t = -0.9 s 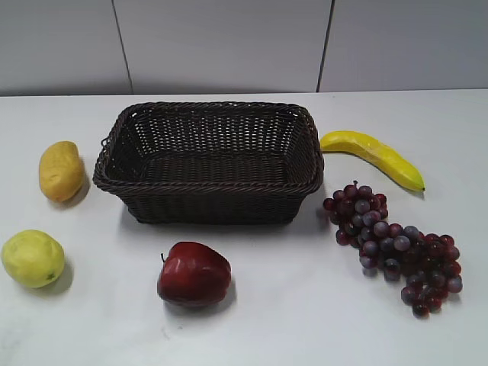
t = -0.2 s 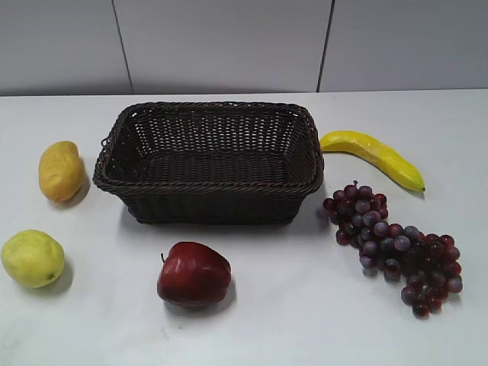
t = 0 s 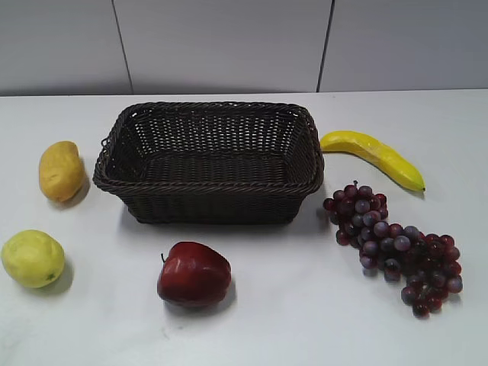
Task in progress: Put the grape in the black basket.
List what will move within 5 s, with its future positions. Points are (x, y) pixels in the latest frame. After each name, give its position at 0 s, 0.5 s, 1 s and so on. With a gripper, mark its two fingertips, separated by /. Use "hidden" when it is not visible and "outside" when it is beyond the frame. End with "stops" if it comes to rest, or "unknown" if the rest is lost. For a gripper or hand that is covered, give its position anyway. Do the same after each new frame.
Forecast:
bunch of purple grapes: (394, 246) (394, 246) (394, 246) (394, 246) (396, 244) (400, 239) (384, 192) (352, 111) (309, 50) (253, 107) (231, 154)
robot's right gripper: outside outside outside (386, 205)/(432, 196) (348, 241)/(387, 231) (356, 244)/(373, 240) (372, 179)/(390, 174) (358, 18)/(379, 18) outside (211, 103)/(226, 99) (204, 157)/(236, 145)

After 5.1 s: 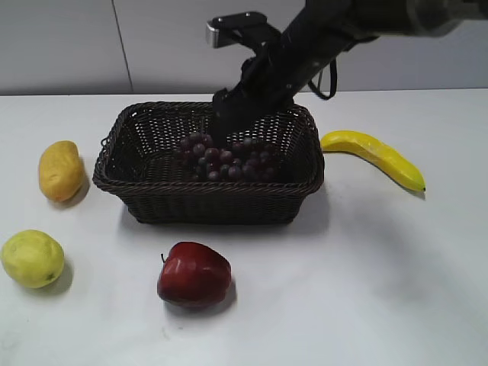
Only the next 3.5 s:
robot's right gripper: (207, 148)/(238, 135) (290, 72)/(330, 54) (354, 84)/(401, 63) (476, 247)/outside outside stops

